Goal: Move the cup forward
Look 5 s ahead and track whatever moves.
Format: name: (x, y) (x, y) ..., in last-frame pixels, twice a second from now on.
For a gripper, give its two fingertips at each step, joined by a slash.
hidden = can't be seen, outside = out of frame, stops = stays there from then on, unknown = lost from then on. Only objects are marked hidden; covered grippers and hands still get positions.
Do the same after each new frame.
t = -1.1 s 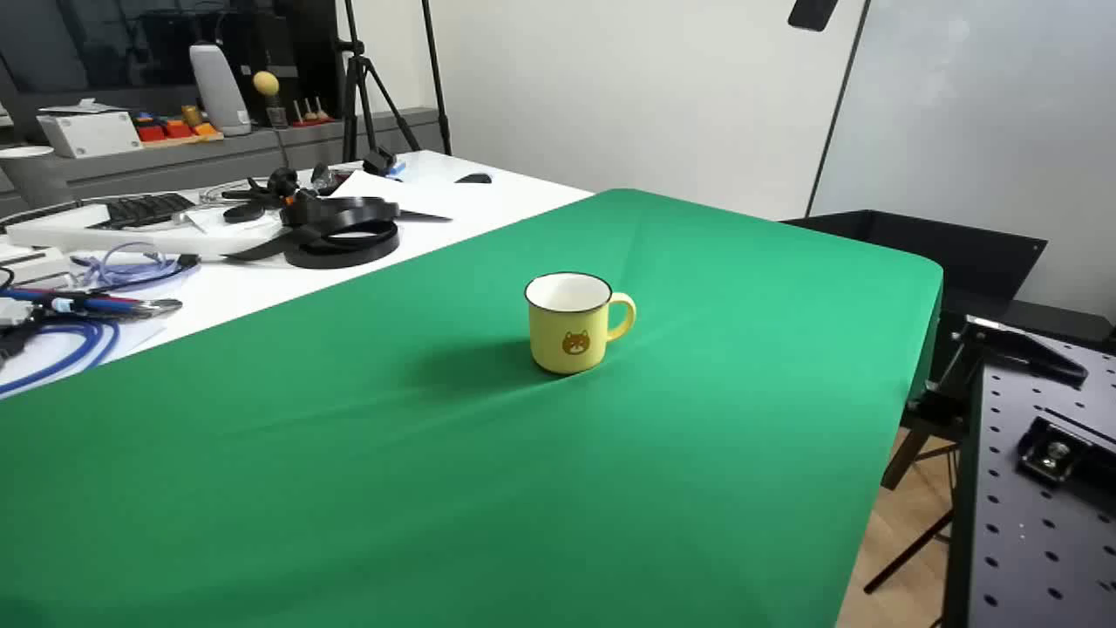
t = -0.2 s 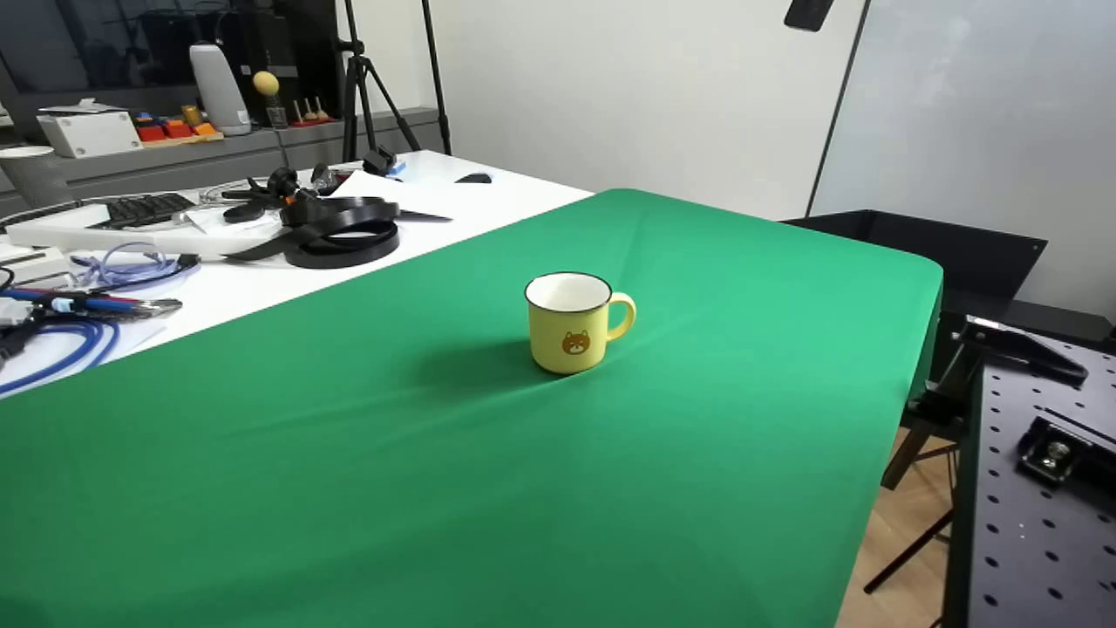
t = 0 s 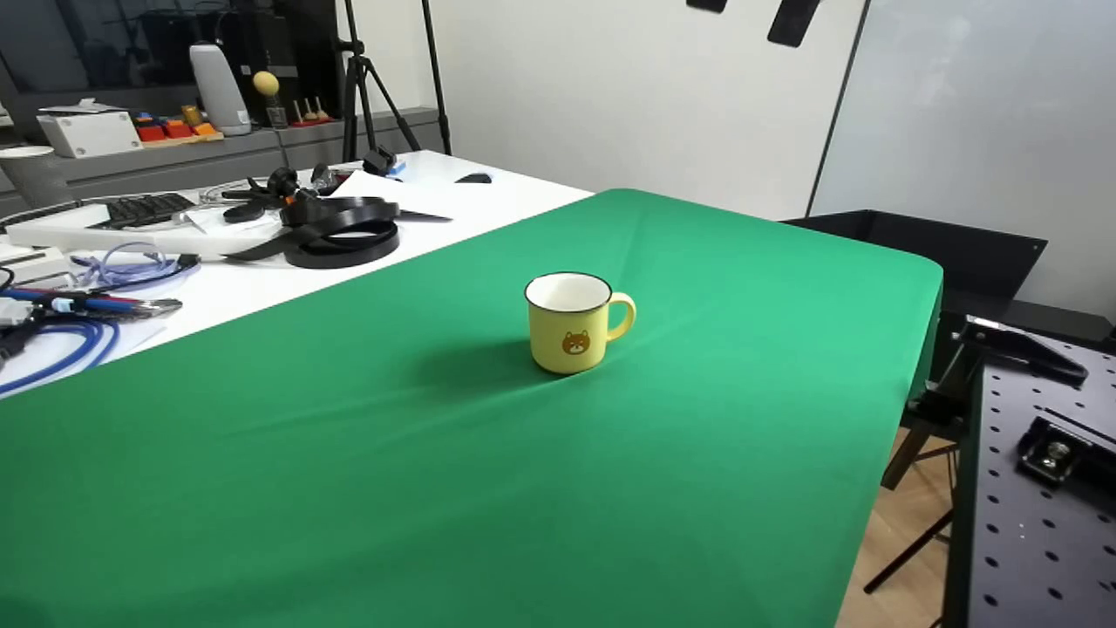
yellow mug with bear picture: (574, 323) (574, 323) (574, 323) (574, 323) (574, 323) (574, 323) (574, 323) (570, 321) (551, 324) (540, 316) (530, 282)
gripper: (780, 37)/(706, 6) (745, 122)/(680, 126) (743, 136)/(682, 146) (689, 196)/(641, 222) (645, 217)/(602, 247) (642, 241)/(602, 271) (613, 251)/(574, 279) (581, 277)/(554, 298) (560, 298)/(553, 304) (558, 295)/(554, 299) (547, 260)/(543, 263)

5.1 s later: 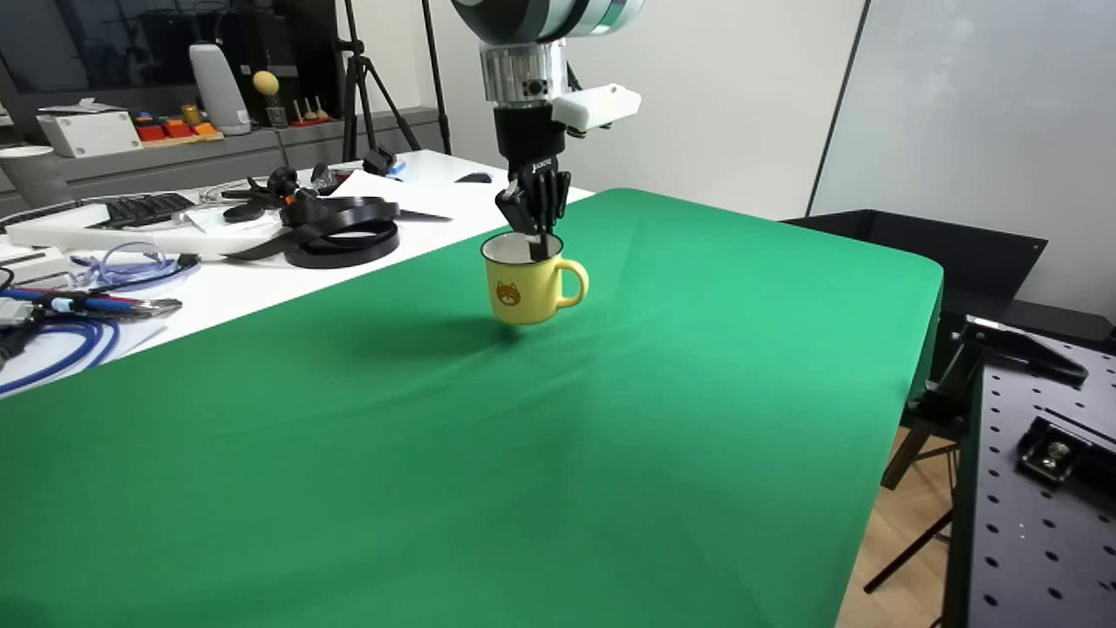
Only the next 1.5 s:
gripper: (545, 257)/(541, 260) (547, 266)/(542, 269) (546, 250)/(524, 261) (552, 212)/(513, 229)

